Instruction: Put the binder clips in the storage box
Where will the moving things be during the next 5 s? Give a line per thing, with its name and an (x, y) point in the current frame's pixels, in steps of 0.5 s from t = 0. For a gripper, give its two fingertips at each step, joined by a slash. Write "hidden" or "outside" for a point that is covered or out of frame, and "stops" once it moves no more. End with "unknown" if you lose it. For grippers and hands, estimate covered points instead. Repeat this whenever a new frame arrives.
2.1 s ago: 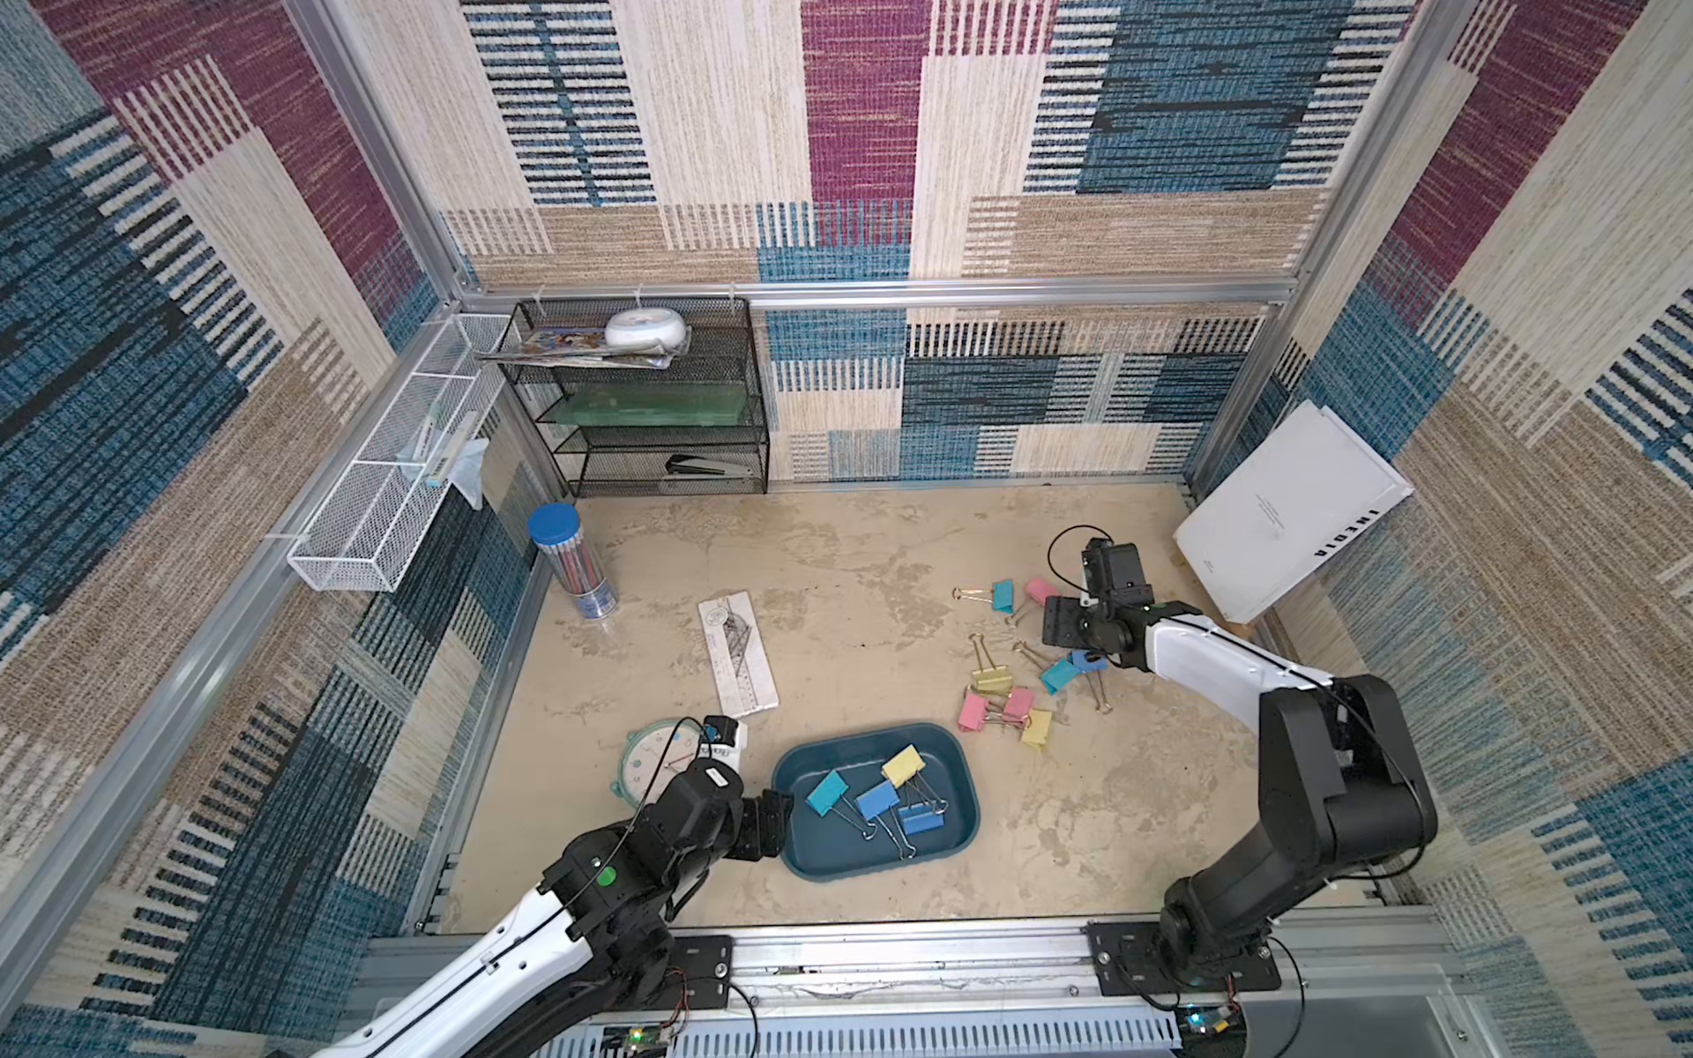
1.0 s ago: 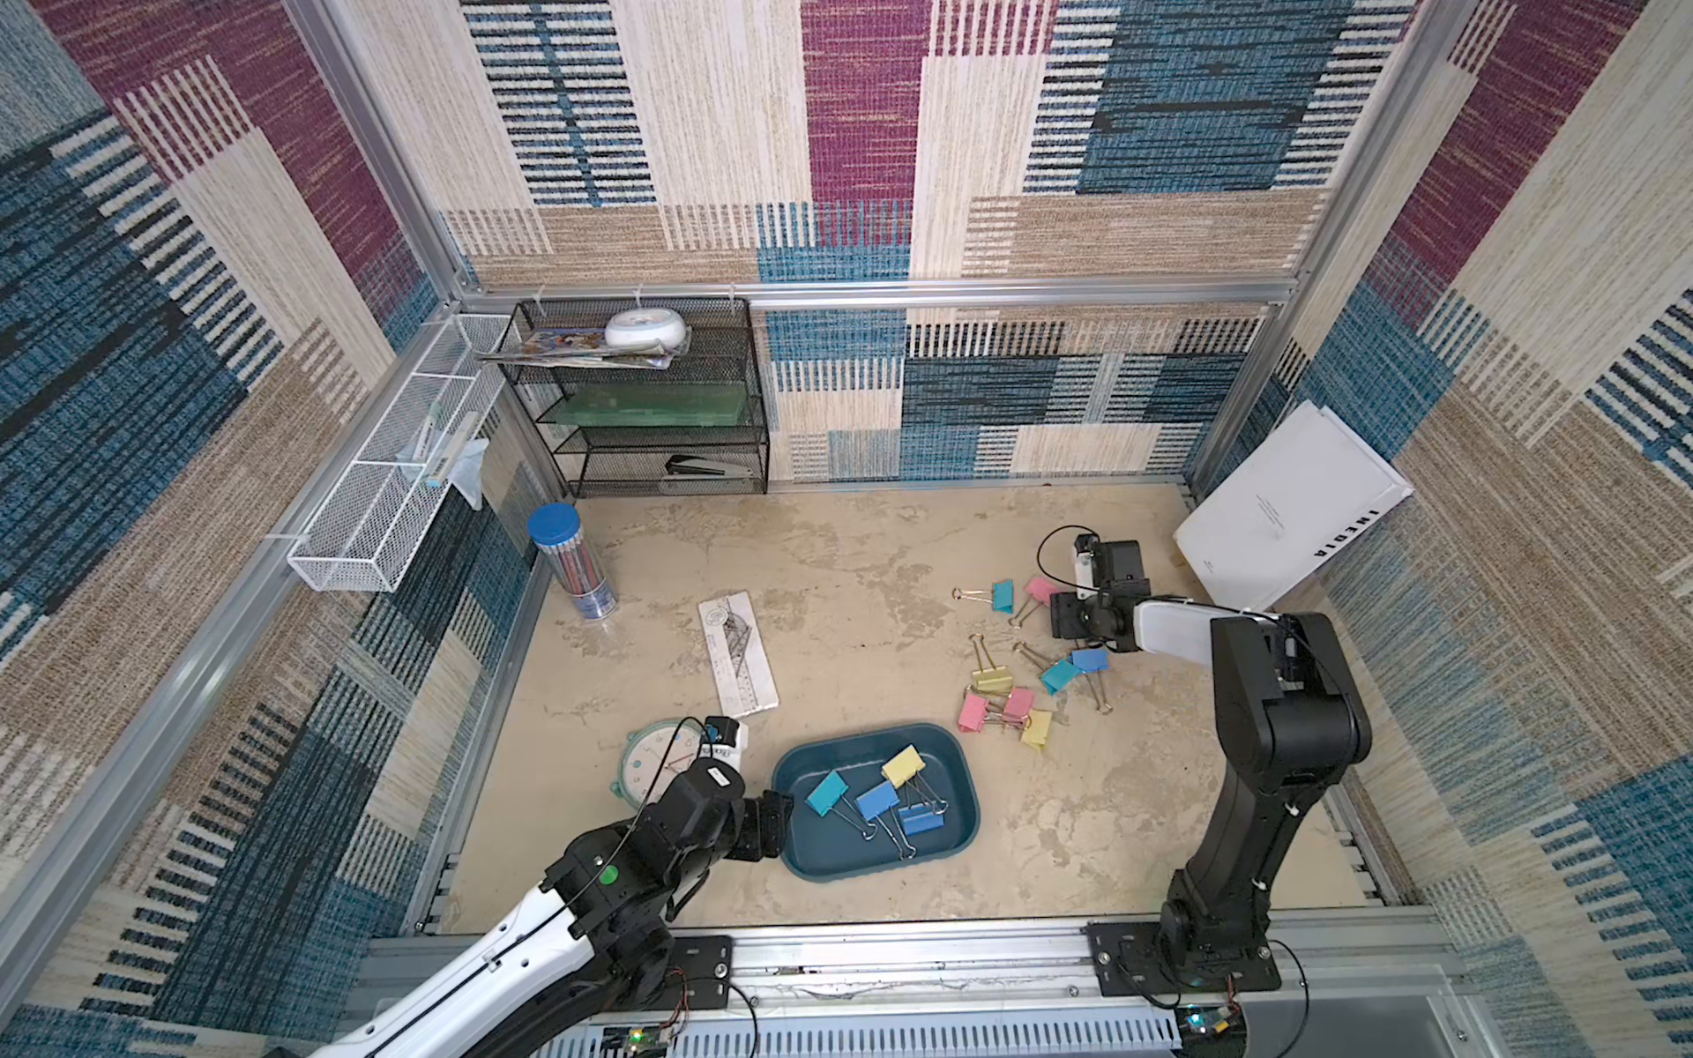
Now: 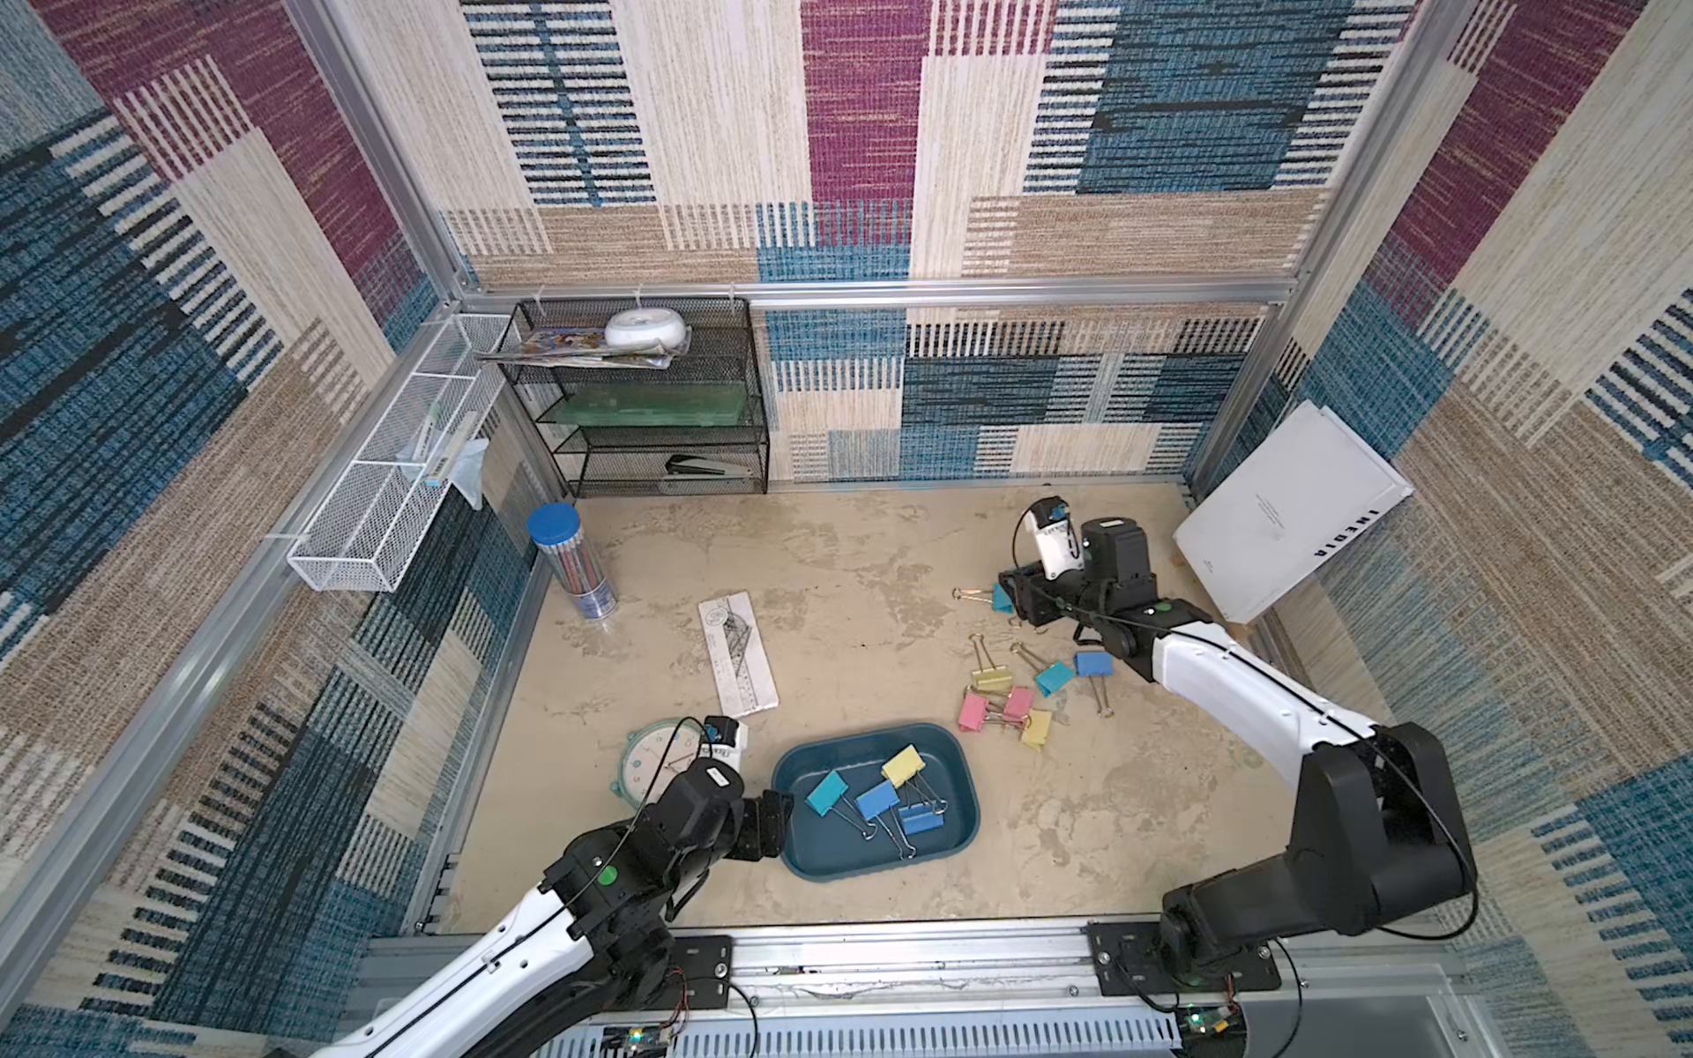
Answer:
robot's right gripper: (1003, 578)/(1034, 567) (847, 722)/(872, 700) (827, 745)/(860, 734) (832, 769)/(867, 764) (827, 761)/(872, 758) (833, 739)/(891, 732) (1003, 605)/(1062, 617) (1065, 605)/(1119, 625) (1080, 661)/(1137, 675) (1073, 660)/(1126, 671) (1078, 660)/(1118, 668)

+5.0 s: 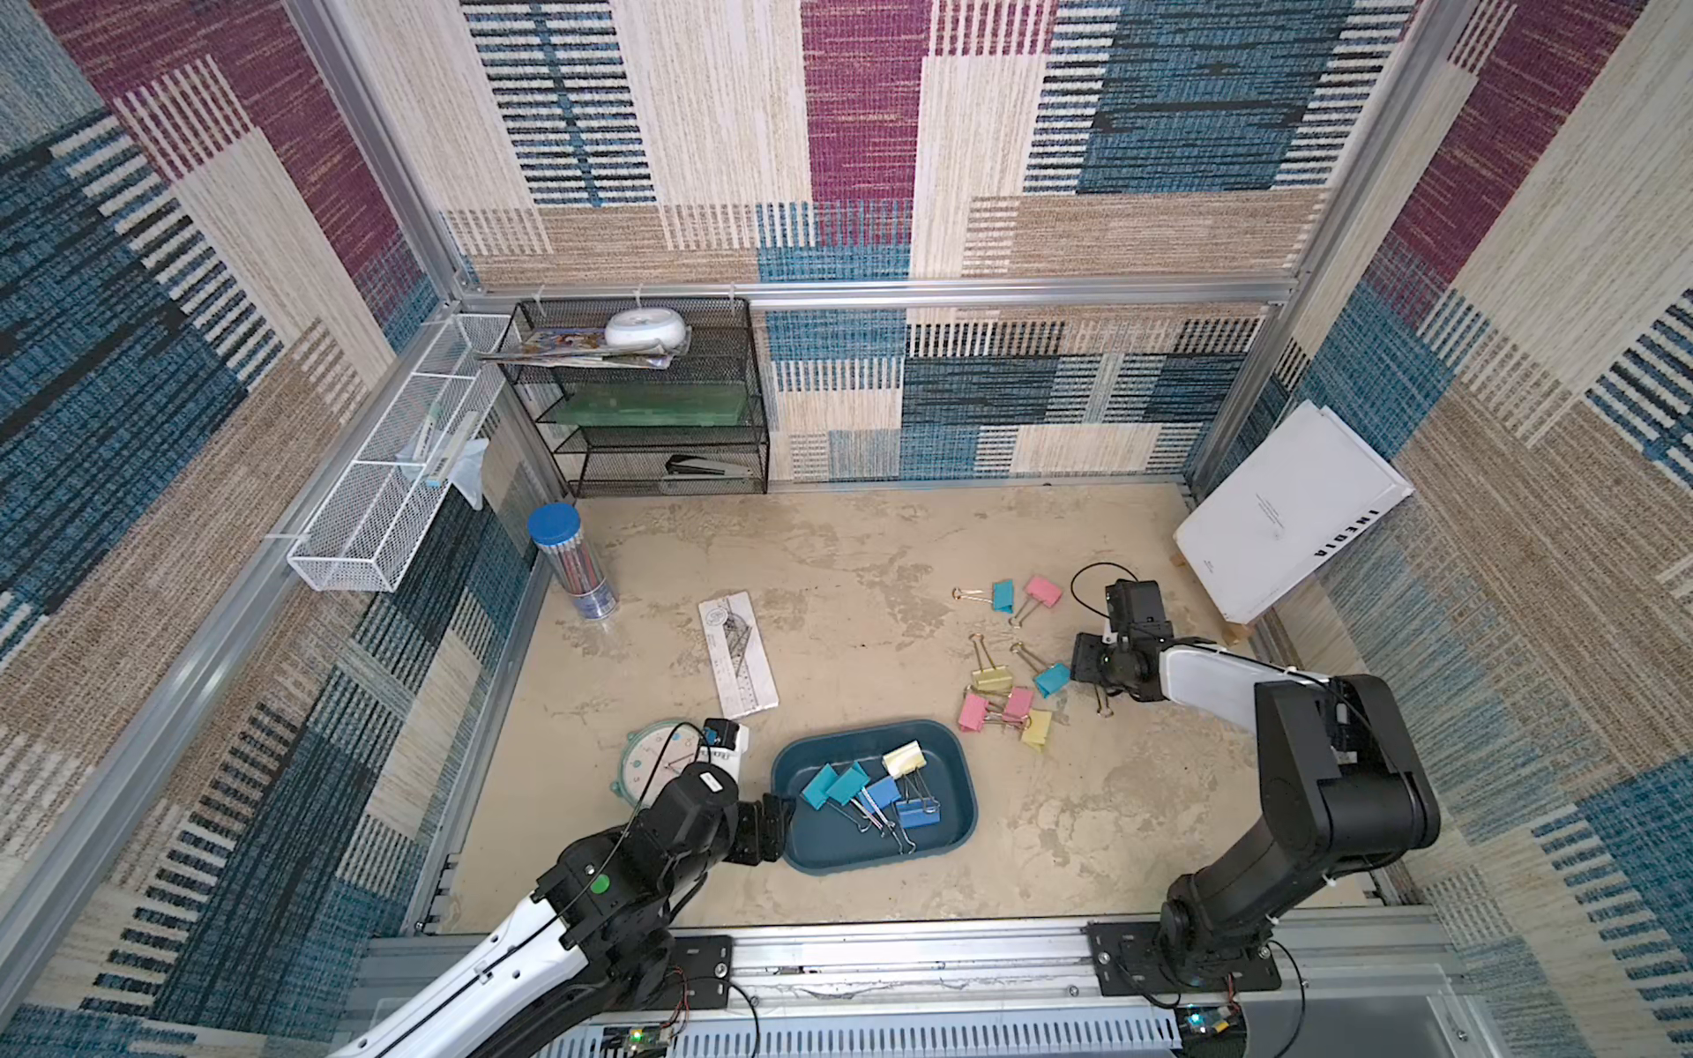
blue binder clip: (1095, 669) (1098, 659) hidden hidden hidden (823, 838) stops
robot's right gripper: (1078, 660)/(1118, 668) (1090, 614)/(1126, 621) (927, 664)/(960, 660) (852, 730)/(887, 719) (822, 787)/(840, 743) (823, 796)/(836, 742) (962, 589)/(1014, 577) (991, 594)/(1037, 569) (998, 608)/(1037, 580) (965, 606)/(973, 598) (957, 606)/(962, 602)

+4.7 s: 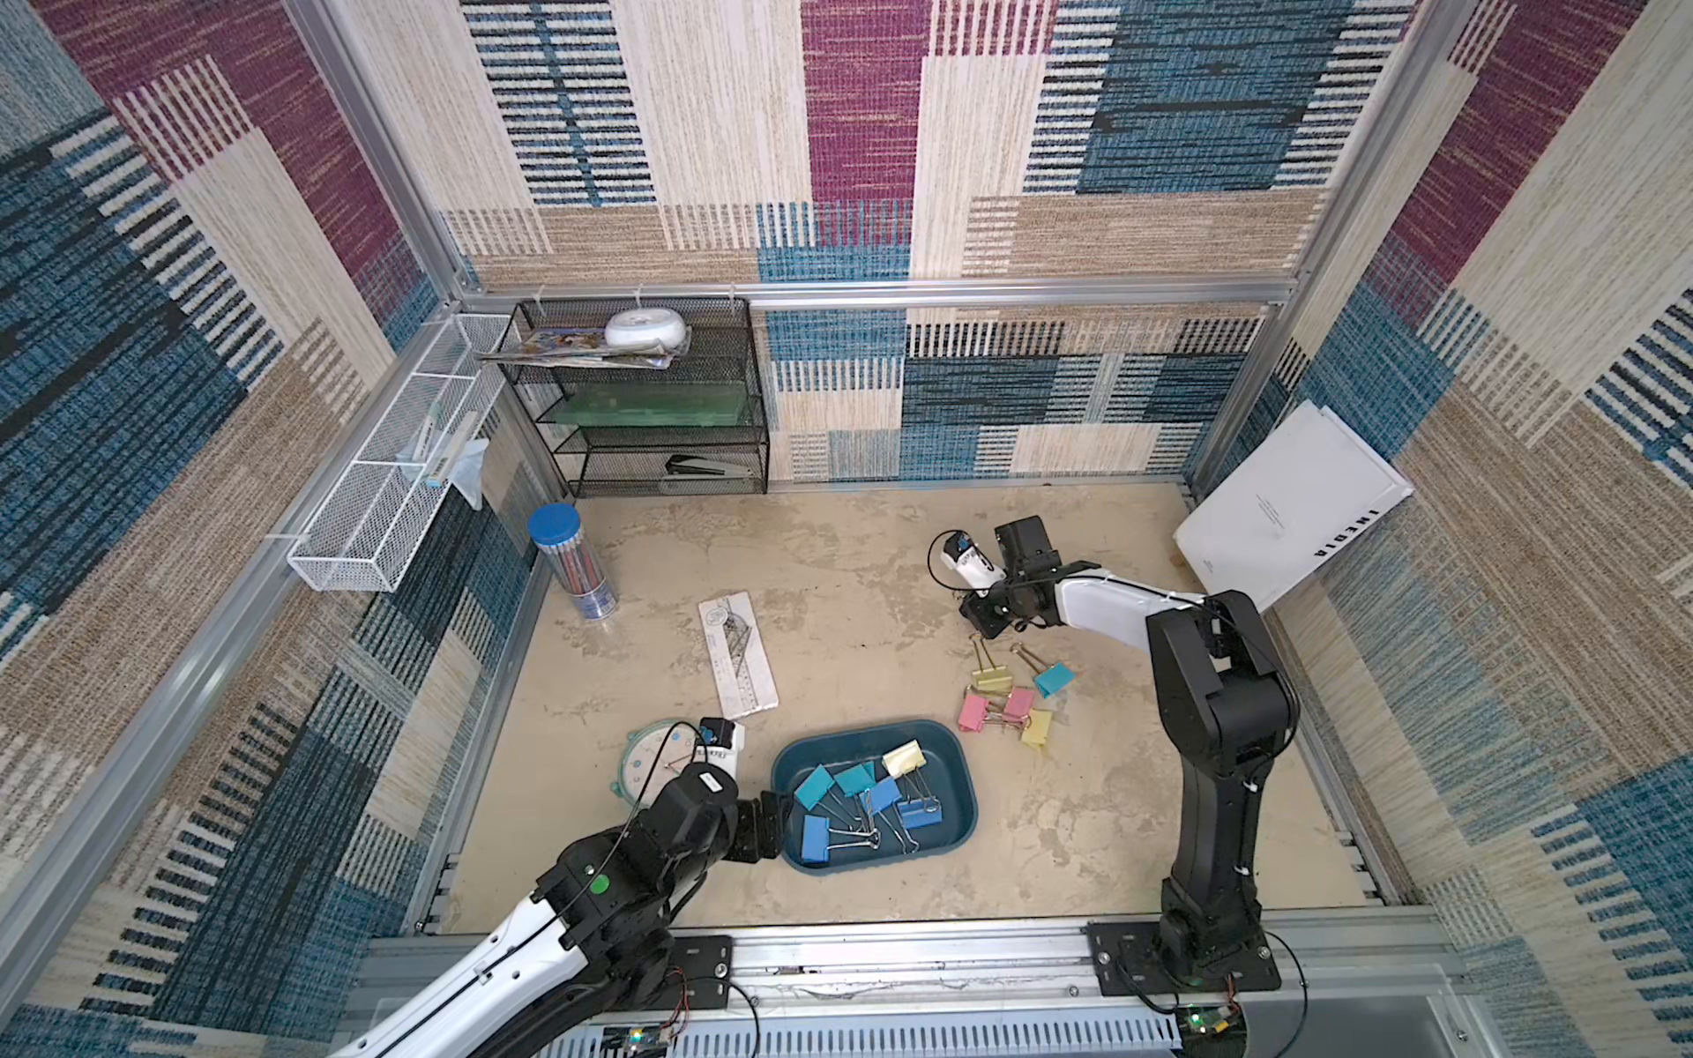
robot's right gripper: (962, 611)/(970, 604) (965, 579)/(970, 575) (970, 552)/(1001, 538) (993, 579)/(1028, 577) (991, 587)/(1026, 587) (999, 588)/(1034, 588) (989, 586)/(1023, 586) (978, 589)/(1013, 587) stops

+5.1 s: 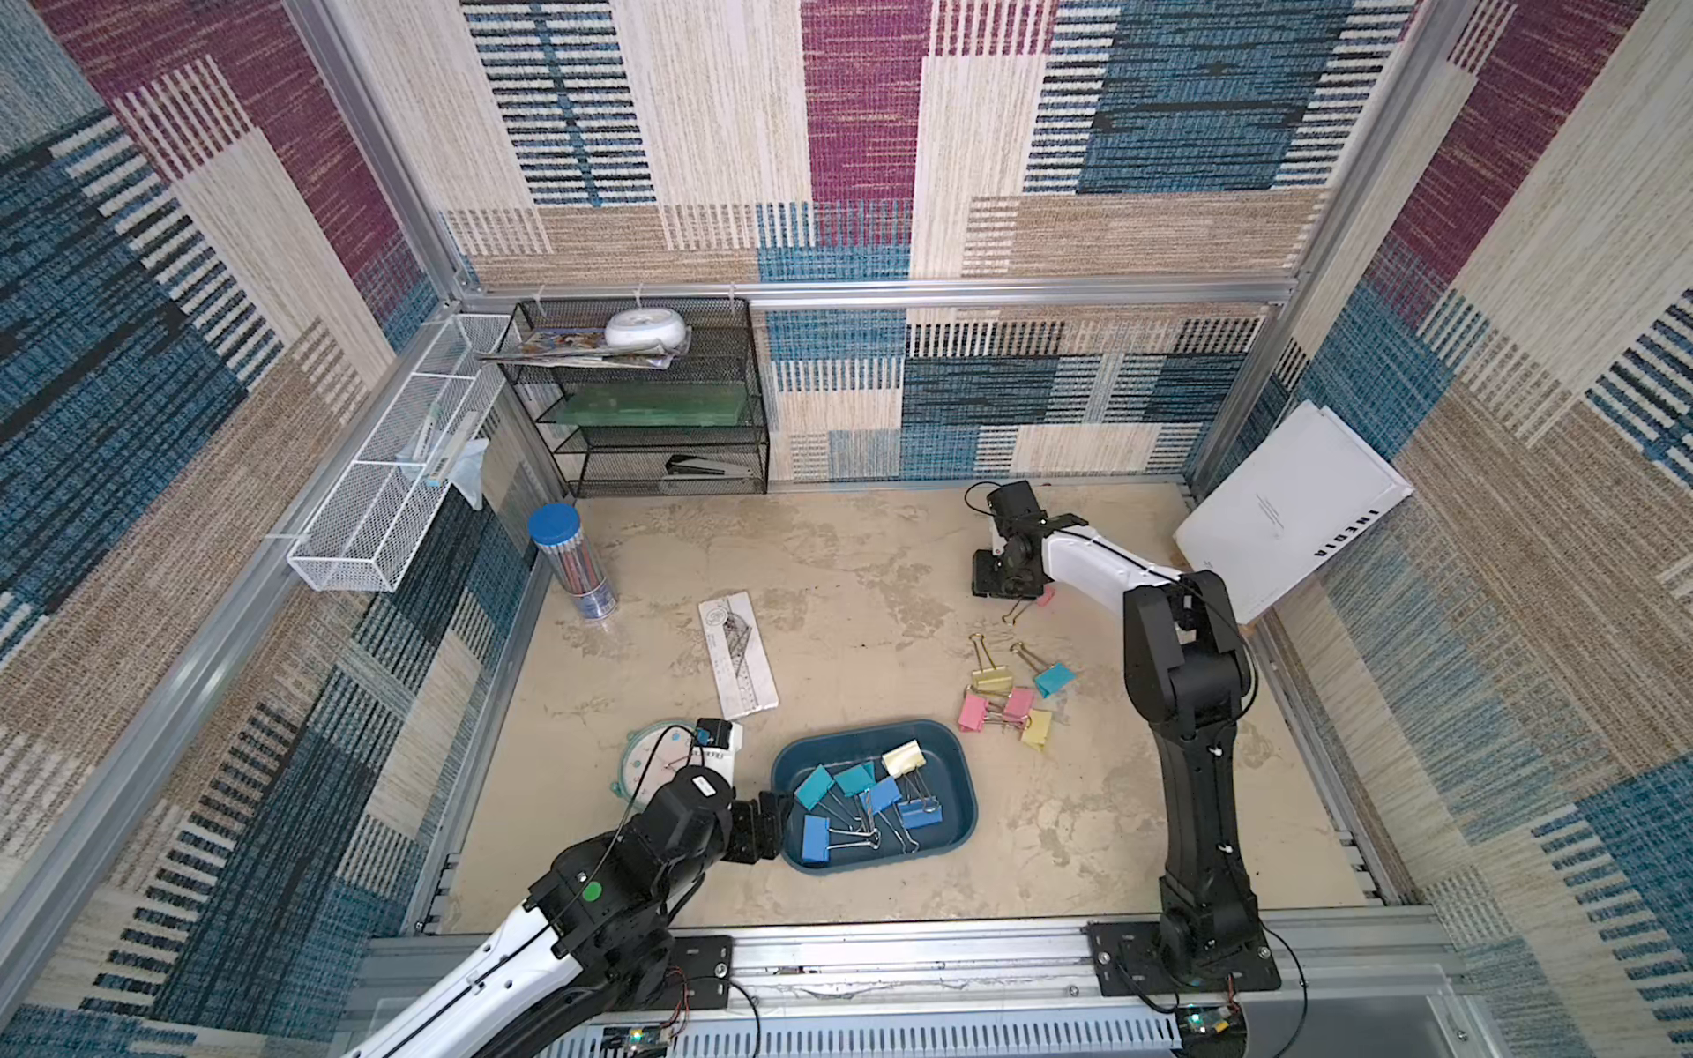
robot's right gripper: (975, 587)/(1004, 589) (935, 610)/(965, 604) (904, 767)/(930, 746) (917, 807)/(940, 783) (917, 803)/(942, 776) (931, 736)/(973, 704) (1038, 618)/(1089, 630) (1020, 594)/(1064, 611) (1011, 582)/(1053, 600) (1003, 568)/(1042, 584) (1006, 568)/(1043, 576)

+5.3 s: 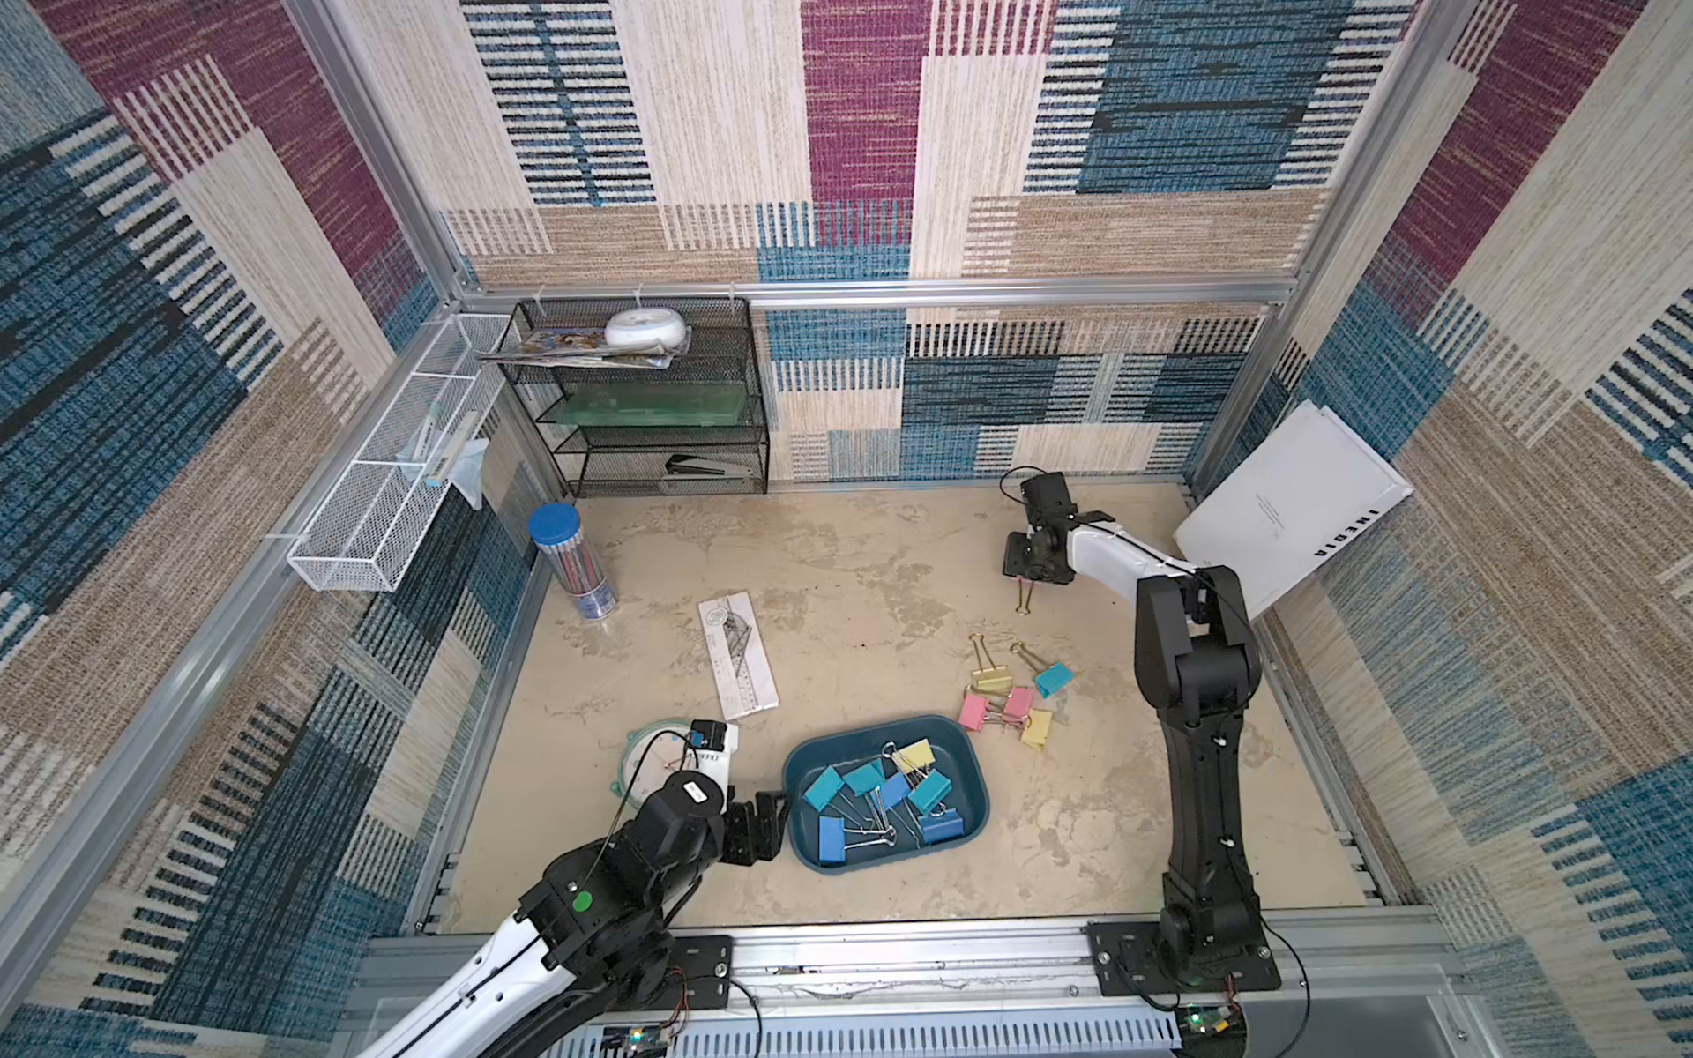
pink binder clip: (1026, 577) (1009, 579) hidden hidden hidden (848, 812) stops
robot's right gripper: (1013, 569)/(1044, 574) (1011, 570)/(1042, 572) (892, 663)/(919, 644) (845, 770)/(857, 735) (821, 815)/(828, 777) (817, 835)/(824, 779) (911, 657)/(937, 637) (1041, 656)/(1051, 657) (1013, 654)/(1015, 654) (1023, 647)/(1026, 647) (1028, 615)/(1058, 617)

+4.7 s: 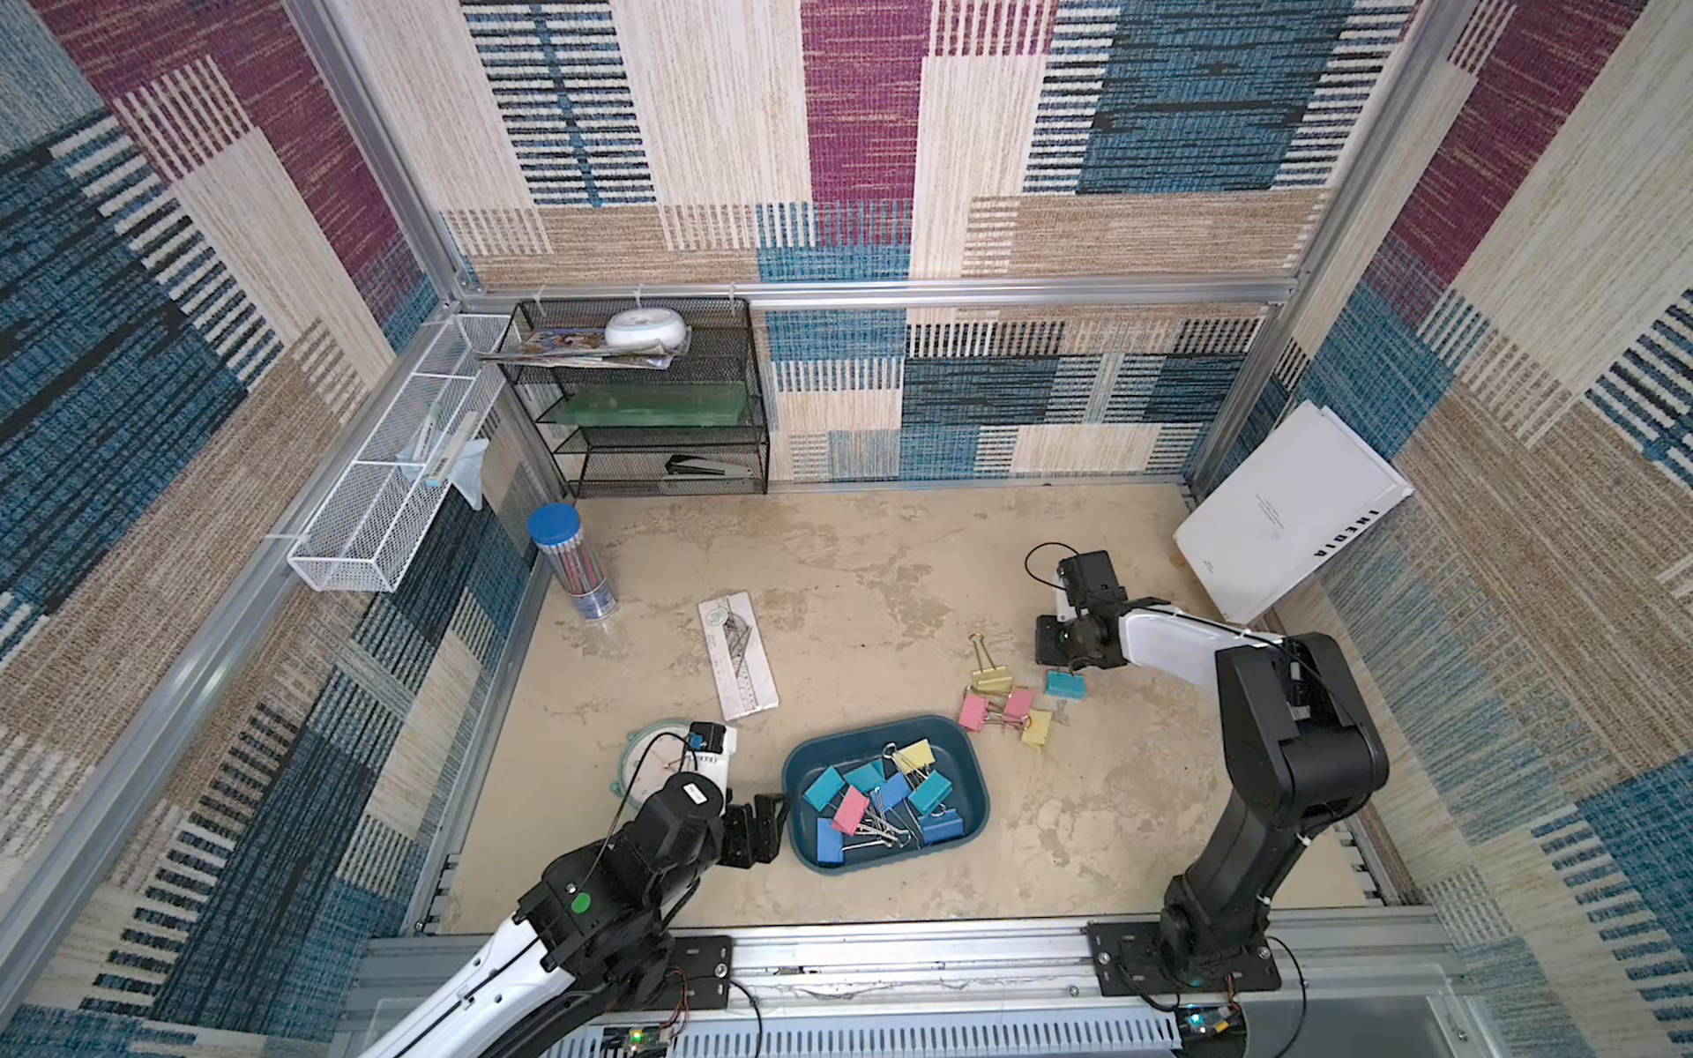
teal binder clip: (1063, 680) (1063, 680) hidden hidden hidden hidden hidden hidden hidden (942, 823) (942, 823)
robot's right gripper: (1048, 647)/(1050, 647) (1041, 631)/(1084, 636) (1046, 678)/(1094, 685) (1044, 686)/(1090, 694) (1054, 673)/(1087, 678) (930, 714)/(957, 694) (918, 799)/(938, 771) (920, 810)/(941, 783) (930, 821)/(953, 796) (926, 790)/(964, 753) (1046, 698)/(1081, 699)

